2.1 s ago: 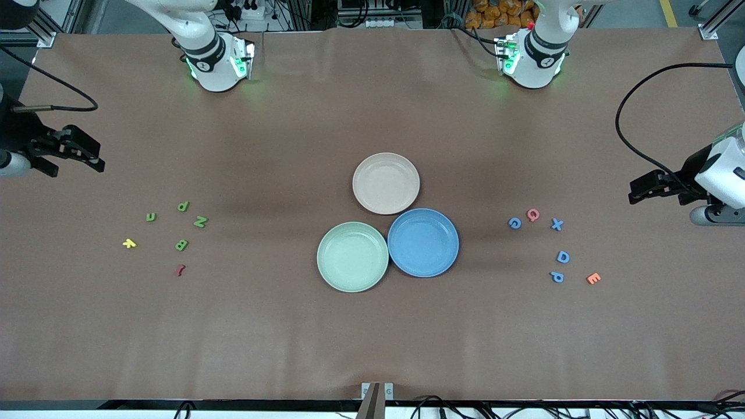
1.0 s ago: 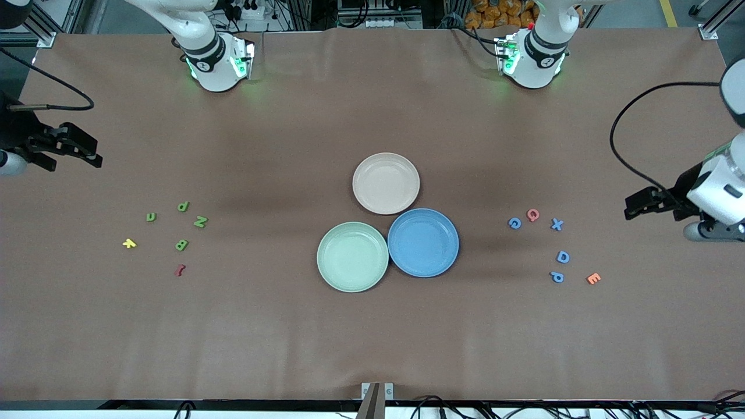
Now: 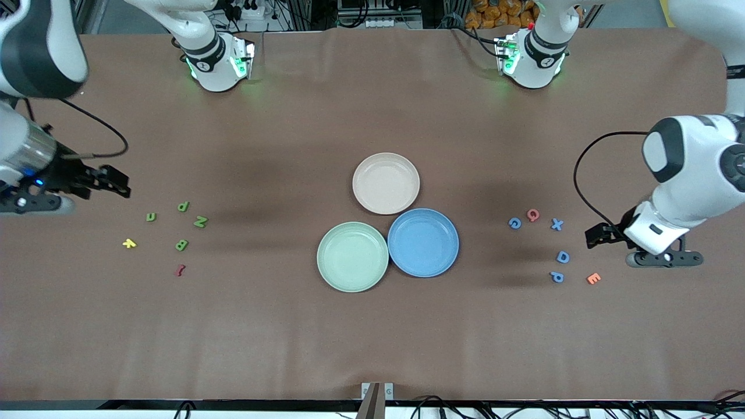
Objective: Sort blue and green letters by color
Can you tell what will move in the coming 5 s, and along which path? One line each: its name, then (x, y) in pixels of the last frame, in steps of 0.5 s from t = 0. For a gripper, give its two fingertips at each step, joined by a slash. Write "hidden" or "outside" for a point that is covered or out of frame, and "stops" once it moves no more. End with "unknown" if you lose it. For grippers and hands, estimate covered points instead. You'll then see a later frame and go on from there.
green letter N: (200, 222) (200, 222) (200, 222) (200, 222) (200, 222) (200, 222) (201, 223) (204, 224) (220, 235) (266, 252) (307, 262)
blue letter X: (556, 225) (556, 225) (556, 225) (556, 225) (556, 225) (556, 225) (557, 225) (557, 226) (561, 227) (537, 221) (498, 214)
robot's left gripper: (589, 246)/(626, 246) (569, 236)/(603, 236) (559, 234)/(591, 234) (548, 230)/(578, 229) (545, 224)/(574, 224) (543, 222)/(572, 222) (546, 224)/(569, 224) (553, 225)/(563, 225) (556, 226)/(567, 226) (534, 223)/(545, 223) (499, 210)/(510, 209)
robot's right gripper: (91, 195)/(128, 194) (140, 213)/(169, 217) (166, 221)/(190, 228) (182, 220)/(205, 227) (189, 220)/(211, 225) (190, 220)/(211, 225) (193, 223)/(204, 226) (196, 224)/(206, 227) (214, 236)/(223, 240) (264, 250)/(273, 257) (302, 261)/(310, 269)

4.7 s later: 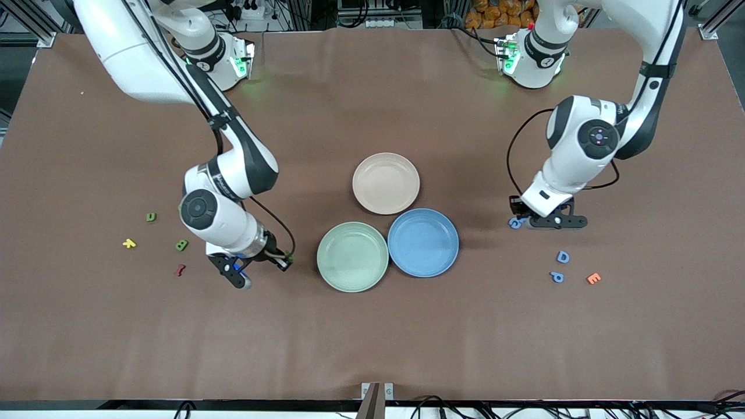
green letter N: (286, 260) (321, 264) (340, 265) stops
blue letter X: (521, 218) (482, 212) hidden hidden hidden (440, 242) stops
robot's left gripper: (518, 217)/(530, 217) (479, 211)/(490, 209) (444, 225)/(455, 223) (432, 237)/(442, 234) (424, 242)/(448, 235) (451, 247)/(480, 240) (488, 238)/(518, 236) (495, 233)/(524, 231) (500, 226)/(524, 224) stops
robot's right gripper: (281, 256)/(289, 263) (317, 260)/(324, 268) (337, 255)/(343, 264) (332, 247)/(348, 269) (289, 248)/(311, 270) (224, 244)/(250, 261) (165, 243)/(192, 257) (159, 239)/(181, 250) (161, 237)/(181, 248) (167, 239)/(186, 248) (174, 240)/(190, 248)

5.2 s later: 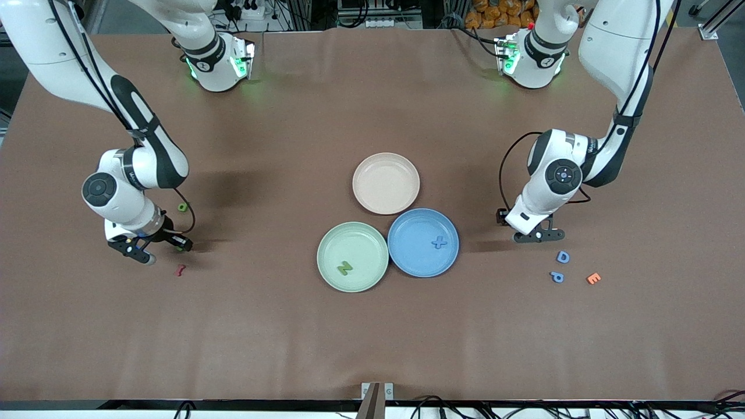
green letter B: (182, 246) (182, 246) (191, 250) (227, 255) (273, 259) (310, 264) (332, 265) (340, 265) (344, 266) stops
blue letter G: hidden hidden (514, 225) (514, 225) (514, 225) (514, 225) (514, 225) (514, 225) (512, 227) (499, 228) (459, 225)
robot's left gripper: (503, 223)/(526, 221) (502, 222)/(525, 220) (502, 221)/(525, 219) (504, 221)/(526, 219) (505, 222)/(527, 220) (505, 222)/(524, 221) (508, 223)/(520, 222) (508, 223)/(520, 222) (509, 225)/(521, 224) (493, 229)/(505, 228) (457, 226)/(469, 224)
robot's right gripper: (174, 241)/(188, 248) (175, 245)/(182, 249) (180, 252)/(187, 256) (223, 254)/(229, 259) (274, 256)/(279, 262) (316, 261)/(320, 268) (333, 260)/(337, 268) (339, 260)/(344, 267) (339, 253)/(349, 269) (328, 252)/(343, 277) (269, 244)/(291, 266)

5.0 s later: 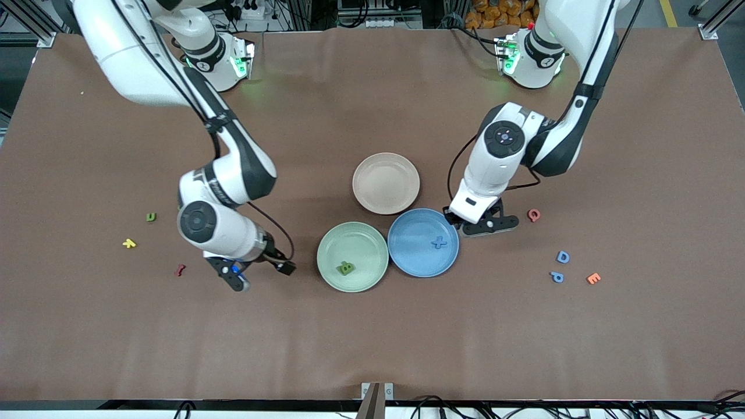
green letter P: hidden hidden (183, 207) (183, 207) (183, 207) (183, 207) (183, 207) (183, 207) (183, 207) (193, 214) (218, 226)
blue letter G: (459, 225) (437, 240) hidden (435, 254) stops
robot's left gripper: (457, 226)/(469, 224) (436, 240)/(448, 237) (430, 246)/(442, 242) (424, 249)/(449, 240) (456, 254)/(488, 248) (503, 243)/(536, 249) (552, 244)/(583, 261) (551, 242)/(579, 261) stops
robot's right gripper: (269, 244)/(291, 265) (214, 226)/(242, 239) (178, 204)/(210, 208) (157, 205)/(188, 206) (151, 206)/(180, 207) (161, 208)/(186, 210) (169, 207)/(189, 210) (175, 207)/(189, 210) (178, 208)/(186, 210) (188, 216)/(196, 218) (211, 228)/(218, 231)

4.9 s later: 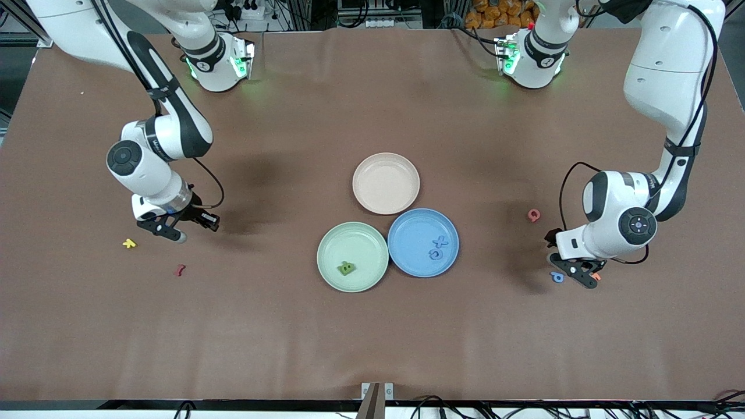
green letter P: (213, 225) (237, 233) (271, 242) (307, 249) (332, 255) (343, 255) (347, 250) stops
robot's left gripper: (550, 246)/(577, 265) (549, 248)/(576, 265) (551, 250)/(574, 265) (556, 255)/(570, 263) (557, 256)/(568, 263) (556, 257)/(566, 263) (554, 257)/(564, 263) (537, 249)/(548, 254) (484, 239)/(495, 242) (443, 232)/(455, 233) (431, 238)/(442, 239)
robot's right gripper: (207, 226)/(215, 229) (232, 233)/(239, 237) (267, 242)/(274, 247) (303, 246)/(309, 251) (329, 253)/(334, 259) (338, 255)/(344, 262) (332, 246)/(348, 268) (299, 250)/(319, 273) (221, 232)/(247, 249) (150, 224)/(182, 229) (109, 227)/(143, 222)

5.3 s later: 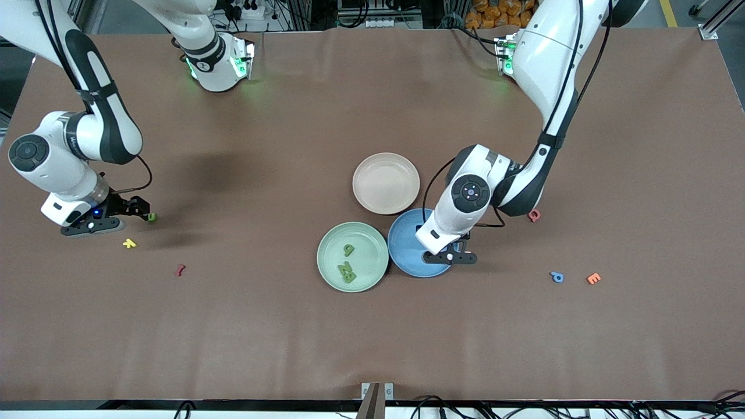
green letter U: (151, 216) (151, 216) (151, 216) (151, 216) (151, 216) (151, 217) (163, 224) (195, 238) (245, 239) (285, 241) (297, 246)
robot's left gripper: (430, 241)/(441, 241) (423, 242)/(453, 243) (478, 259)/(509, 265) (518, 259)/(548, 272) (551, 262)/(581, 276) (546, 266)/(575, 280) (543, 268)/(572, 282) (543, 270)/(572, 283) stops
robot's right gripper: (113, 223)/(145, 218) (121, 221)/(148, 217) (134, 220)/(155, 217) (139, 219)/(158, 217) (141, 219)/(158, 217) (147, 219)/(155, 218) (152, 227)/(159, 226) (192, 241)/(199, 242) (242, 240)/(250, 243) (283, 241)/(290, 245) (298, 244)/(305, 249)

